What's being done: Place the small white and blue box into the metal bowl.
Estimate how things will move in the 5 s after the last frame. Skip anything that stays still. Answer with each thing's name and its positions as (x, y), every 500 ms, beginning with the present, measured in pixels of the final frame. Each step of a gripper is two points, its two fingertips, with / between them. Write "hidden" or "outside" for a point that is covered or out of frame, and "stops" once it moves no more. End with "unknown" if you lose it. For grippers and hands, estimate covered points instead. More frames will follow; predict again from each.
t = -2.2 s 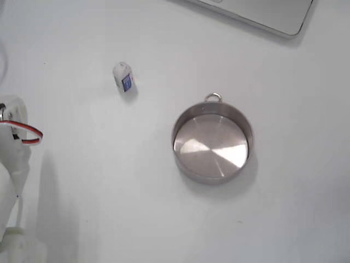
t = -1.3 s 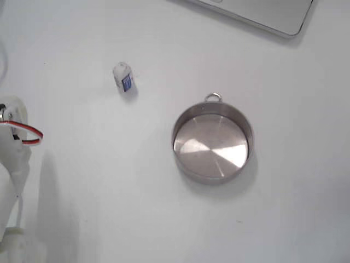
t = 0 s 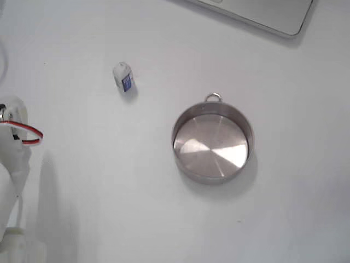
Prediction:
white robot gripper: outside outside outside outside outside (84, 34)/(88, 34) (109, 53)/(113, 54) (109, 79)/(122, 82) (98, 86)/(129, 94) (100, 81)/(135, 91) (114, 71)/(149, 82)

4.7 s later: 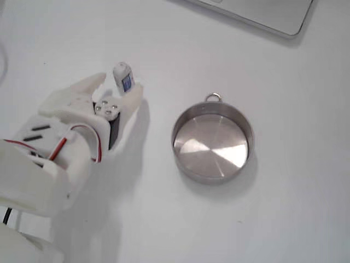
small white and blue eraser box: (124, 77) (127, 79) (127, 80) hidden hidden hidden hidden (101, 120) (100, 120) (95, 118) (96, 118)
white robot gripper: (105, 75)/(140, 84) (119, 69)/(154, 80) (122, 64)/(147, 73) (122, 66)/(129, 69) (122, 72)/(141, 79) (119, 78)/(149, 90) (101, 86)/(141, 102) (86, 94)/(134, 114) (85, 99)/(128, 116) (85, 99)/(112, 108) (88, 101)/(114, 109)

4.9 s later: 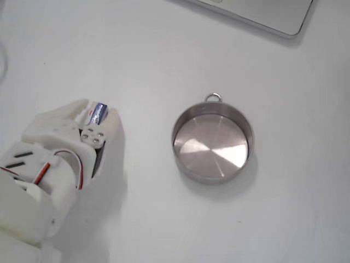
small white and blue eraser box: (96, 118) (97, 118) (98, 118) (117, 93) (159, 95) (195, 121) (217, 129) (215, 133) stops
white robot gripper: (87, 100)/(114, 109) (91, 102)/(114, 110) (95, 104)/(113, 111) (114, 76)/(134, 83) (160, 76)/(178, 87) (199, 99)/(217, 115) (218, 112)/(239, 135) (168, 76)/(172, 79) (141, 30)/(144, 31) outside outside

